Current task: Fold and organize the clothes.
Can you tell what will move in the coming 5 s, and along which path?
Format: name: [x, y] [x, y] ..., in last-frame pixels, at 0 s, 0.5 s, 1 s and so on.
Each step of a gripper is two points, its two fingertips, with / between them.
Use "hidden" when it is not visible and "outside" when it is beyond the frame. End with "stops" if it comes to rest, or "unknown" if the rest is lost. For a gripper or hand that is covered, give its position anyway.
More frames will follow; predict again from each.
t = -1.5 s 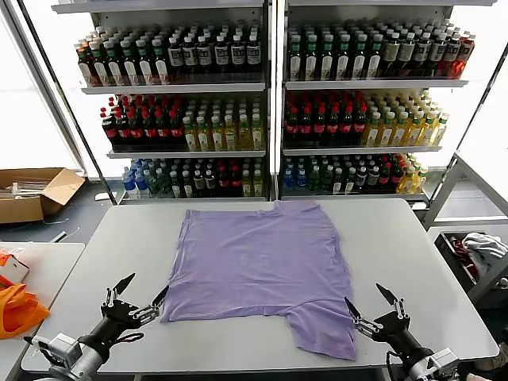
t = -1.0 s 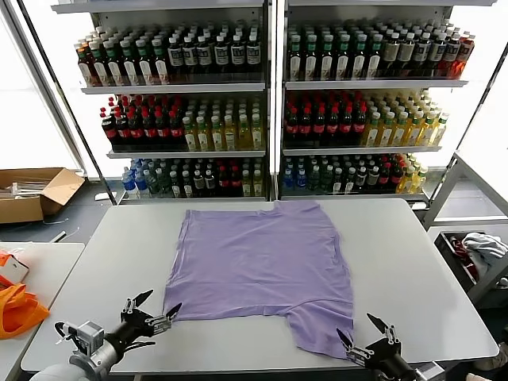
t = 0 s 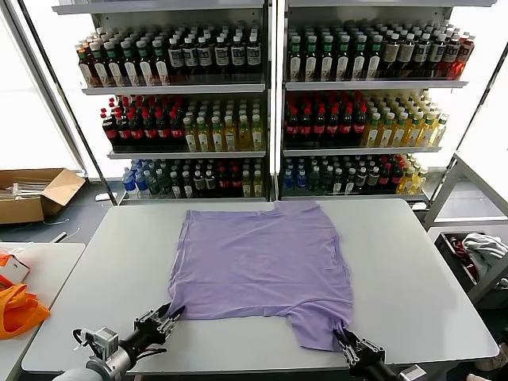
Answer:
purple T-shirt: [264, 268] [262, 272] [261, 275] [260, 279] [259, 268] [258, 258] stops
robot's left gripper: [177, 307]/[185, 310] [179, 306]/[180, 307] [171, 305]/[173, 305] [166, 299]/[168, 300] [169, 303]/[171, 304] [167, 290]/[168, 291] [168, 267]/[172, 269] [158, 252]/[177, 261] [149, 273]/[176, 282] [152, 280]/[174, 286] [165, 284]/[172, 286]
robot's right gripper: [335, 334]/[332, 335] [328, 335]/[326, 336] [324, 349]/[322, 350] [333, 322]/[331, 323] [340, 282]/[338, 283] [335, 250]/[333, 250] [316, 243]/[314, 243] [335, 245]/[319, 250] [352, 274]/[324, 280] [341, 287]/[325, 290] [333, 289]/[331, 290]

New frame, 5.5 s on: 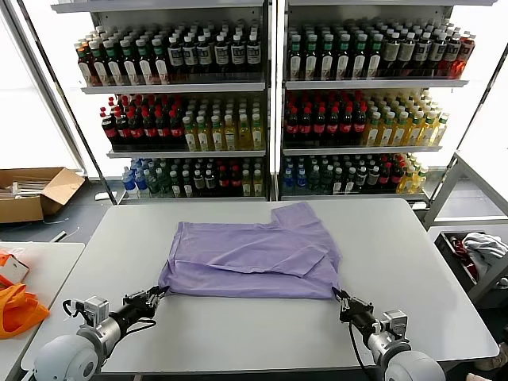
purple T-shirt: [256, 257] [256, 263] [254, 278] [249, 294] [246, 300] stops
robot's left gripper: [166, 285]/[170, 286] [164, 292]/[166, 293] [156, 312]/[157, 313] [142, 346]/[144, 346] [126, 336]/[140, 340] [121, 300]/[151, 311] [138, 272]/[164, 285] [150, 252]/[173, 262] [160, 247]/[183, 255] [168, 257]/[181, 262] [176, 260]/[177, 261]
robot's right gripper: [335, 292]/[333, 292] [337, 303]/[335, 303] [341, 318]/[339, 318] [341, 331]/[339, 332] [356, 308]/[341, 313] [368, 257]/[340, 269] [347, 227]/[323, 238] [327, 228]/[305, 236] [313, 230]/[293, 237] [300, 235]/[293, 238] [296, 236]/[295, 237]

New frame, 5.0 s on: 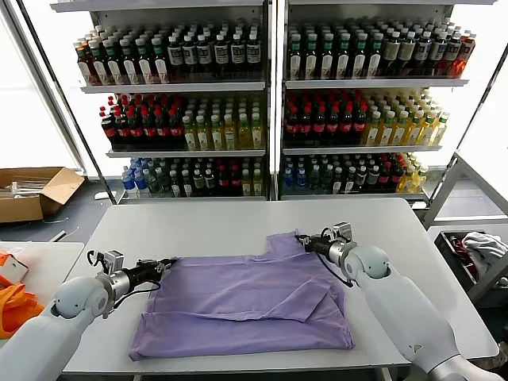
purple T-shirt: [245, 302] [245, 299] [245, 306] [245, 321] [246, 321] [246, 321] [246, 321] [238, 319] [224, 316] [161, 303] [143, 300]
robot's left gripper: [176, 260]/[177, 261] [171, 253]/[172, 253] [165, 266]/[166, 267] [166, 300]/[167, 301] [152, 304]/[161, 310] [132, 300]/[162, 309] [126, 320]/[161, 317] [143, 328]/[161, 325] [150, 309]/[153, 309] [61, 270]/[63, 270] [79, 247]/[82, 247]
robot's right gripper: [296, 236]/[295, 237] [298, 228]/[297, 228] [317, 257]/[315, 257] [326, 303]/[324, 303] [350, 301]/[340, 304] [404, 269]/[374, 275] [419, 269]/[384, 275] [417, 266]/[382, 272] [416, 261]/[381, 267] [415, 260]/[380, 266] [411, 261]/[376, 268]

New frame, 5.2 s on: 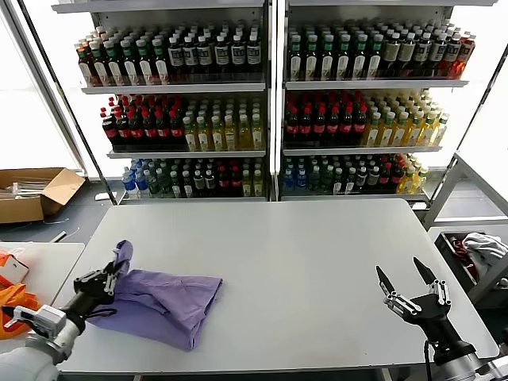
purple T-shirt: [156, 302] [167, 306] [171, 307] [171, 307] [171, 307] [172, 307] [173, 307] [158, 302] [105, 289] [92, 288] [158, 299]
robot's left gripper: [124, 256]/[127, 257] [184, 275]/[186, 276] [195, 285]/[206, 290] [164, 268]/[193, 280] [115, 260]/[145, 260] [121, 275]/[149, 272] [140, 283]/[153, 282] [140, 281]/[142, 281] [65, 258]/[68, 257] [59, 248]/[62, 247] [185, 280]/[187, 280]
robot's right gripper: [410, 261]/[375, 269] [408, 264]/[373, 271] [404, 263]/[370, 271] [402, 265]/[368, 273] [395, 265]/[362, 274] [399, 265]/[365, 273] [403, 264]/[369, 272] [408, 262]/[373, 269] [403, 261]/[369, 268] [405, 266]/[371, 273] [407, 270]/[372, 276]

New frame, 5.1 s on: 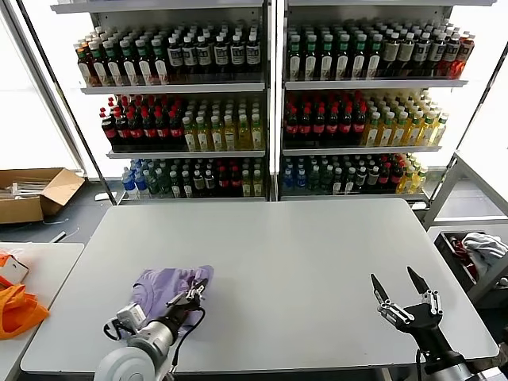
purple T-shirt: [171, 302] [220, 295] [220, 295] [220, 295] [229, 298] [250, 299] [268, 299] stops
robot's left gripper: [202, 281]/[204, 280] [242, 266]/[249, 262] [218, 255]/[234, 242] [186, 247]/[203, 234] [175, 246]/[192, 232] [168, 248]/[186, 233] [171, 252]/[189, 237] [165, 258]/[184, 244] [158, 262]/[177, 249] [155, 259]/[175, 247] [133, 247]/[157, 238]
robot's right gripper: [403, 270]/[369, 277] [372, 281]/[341, 288] [316, 293]/[287, 297] [270, 307]/[250, 309] [268, 307]/[265, 307] [305, 304]/[303, 304] [330, 285]/[314, 288] [293, 262]/[264, 271] [279, 271]/[251, 283] [299, 238]/[268, 249] [397, 239]/[362, 244]

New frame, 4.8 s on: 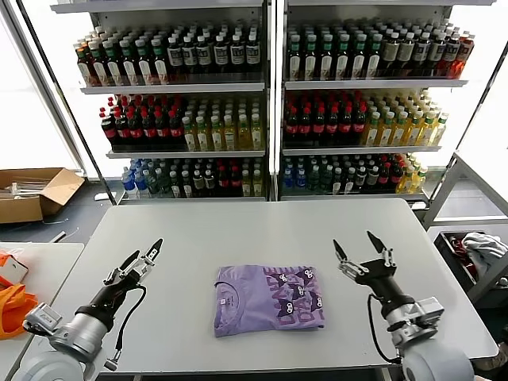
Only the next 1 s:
robot's left gripper: [144, 251]/[164, 241] [109, 241]/[139, 237] [82, 241]/[119, 242]
robot's right gripper: [359, 234]/[326, 242] [432, 250]/[394, 253] [456, 259]/[415, 262]

